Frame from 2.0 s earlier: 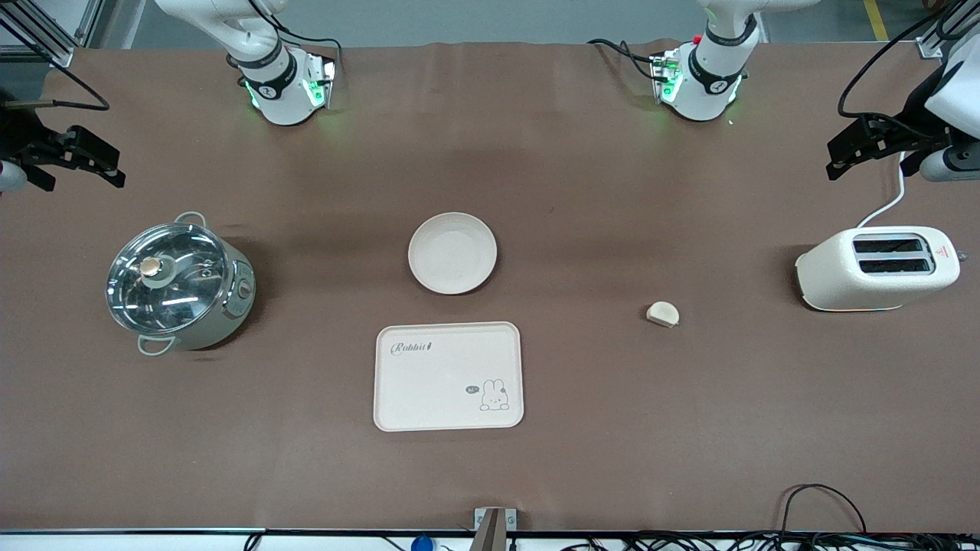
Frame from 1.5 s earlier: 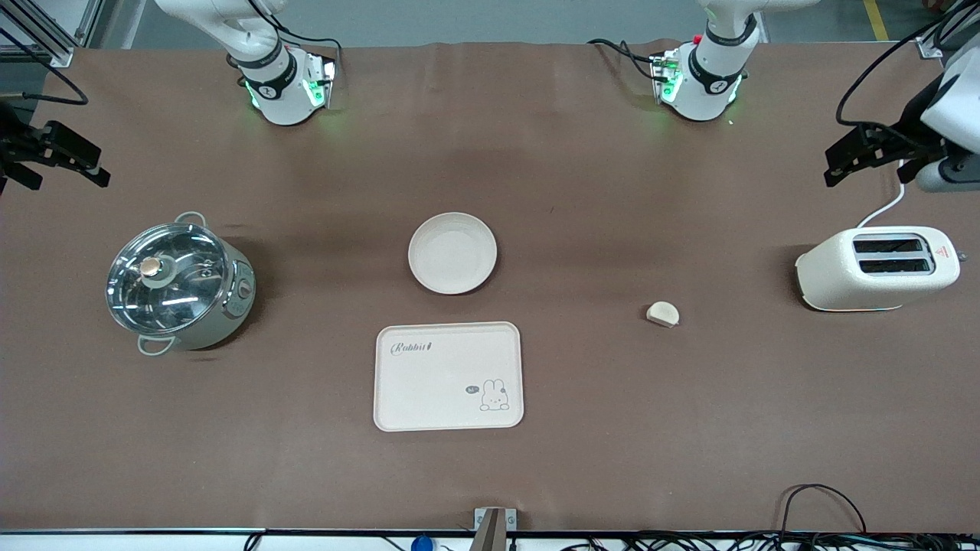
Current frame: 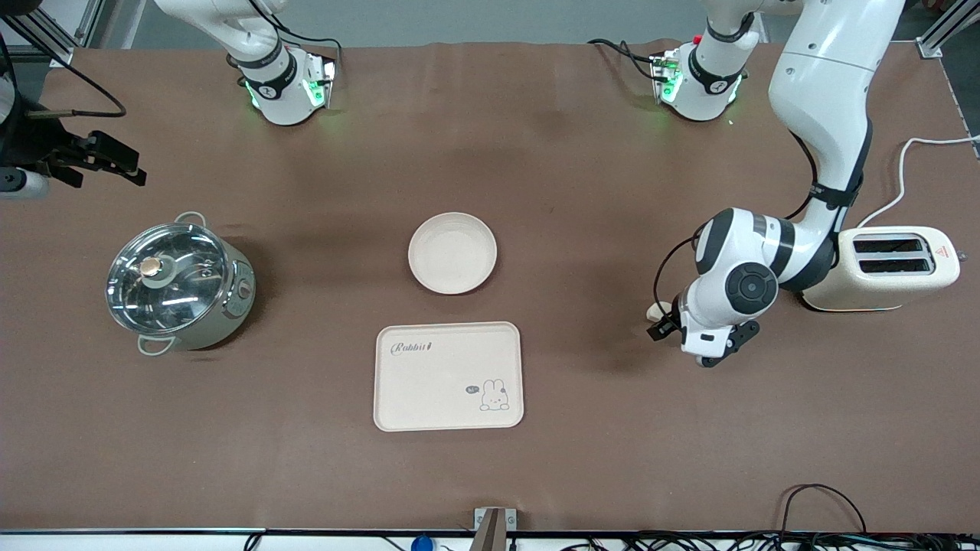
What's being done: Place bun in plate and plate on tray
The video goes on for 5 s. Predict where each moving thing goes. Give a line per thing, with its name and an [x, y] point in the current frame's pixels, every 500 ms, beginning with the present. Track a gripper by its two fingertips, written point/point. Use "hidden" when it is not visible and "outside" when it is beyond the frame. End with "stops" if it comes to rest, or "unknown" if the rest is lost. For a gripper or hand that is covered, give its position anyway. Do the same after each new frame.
pale bun: [661, 314] [658, 315] [644, 312] [564, 289] hidden hidden hidden [456, 251] stops
robot's left gripper: [657, 329]/[688, 306] [657, 328]/[673, 314] [650, 322]/[653, 319] [575, 311]/[579, 309] [477, 261]/[482, 258] [450, 262]/[467, 253] [477, 293]/[515, 272] [641, 314]/[688, 293] [801, 280]/[862, 268] [858, 203]/[933, 199] [853, 179]/[927, 175]
robot's right gripper: [84, 182]/[142, 180] [93, 185]/[149, 184] [129, 189]/[185, 185] [192, 196]/[245, 192] [281, 222]/[321, 222] [317, 233]/[350, 238] [362, 244]/[396, 248] [391, 246]/[422, 247] [398, 250]/[420, 251] [404, 251]/[420, 252] [414, 253]/[420, 253]

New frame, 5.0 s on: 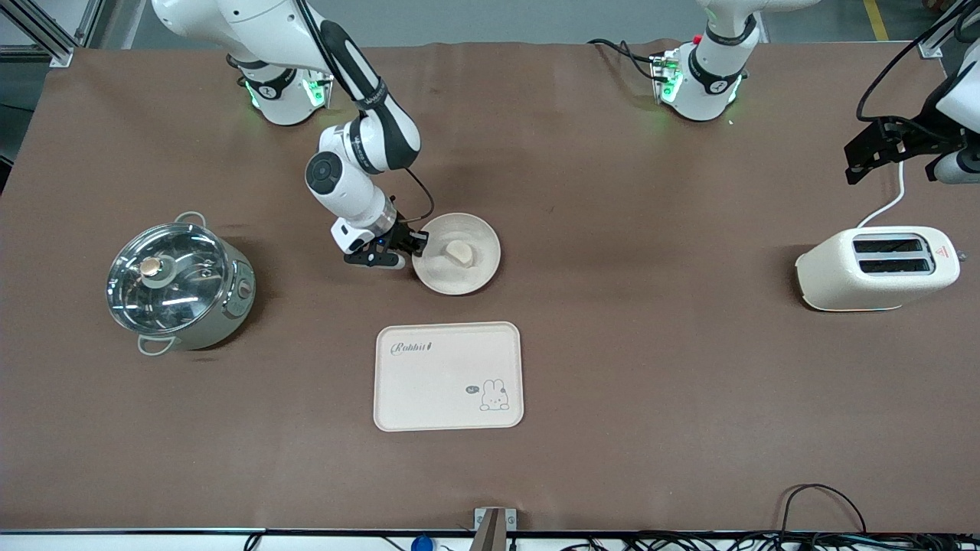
pale bun: [461, 253] [466, 257] [476, 266] [460, 315] [447, 360] [449, 365] stops
round cream plate: [456, 254] [461, 258] [470, 266] [455, 313] [444, 357] [445, 363] stops
robot's right gripper: [414, 253]/[420, 253] [419, 254]/[421, 254] [430, 259]/[431, 259] [418, 297]/[420, 298] [404, 344]/[405, 344] [408, 348]/[410, 349] [401, 350]/[403, 351] [400, 353]/[407, 355] [388, 349]/[414, 358] [385, 347]/[413, 357] [337, 330]/[363, 339]

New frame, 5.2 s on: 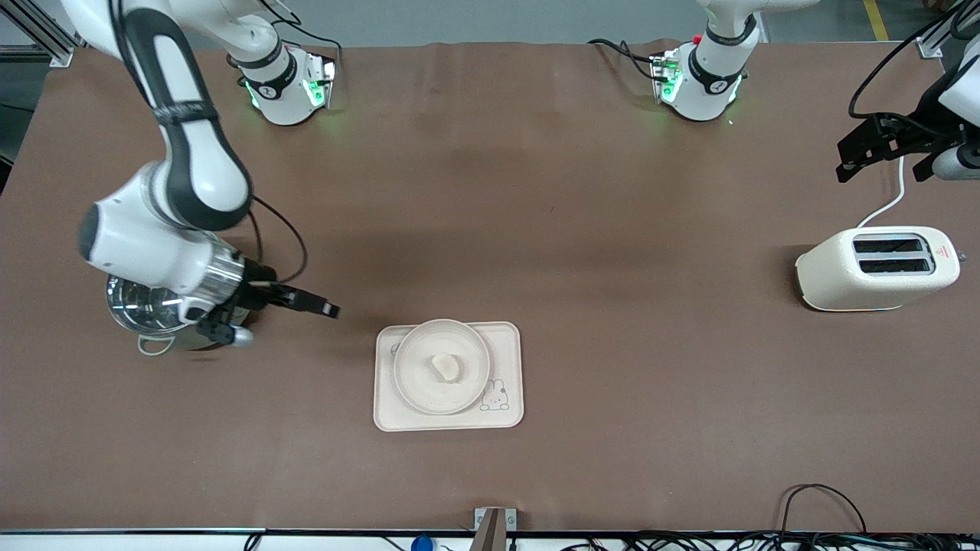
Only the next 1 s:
robot's right gripper: [307, 306]/[335, 312] [148, 254]/[195, 255] [55, 216]/[115, 219]

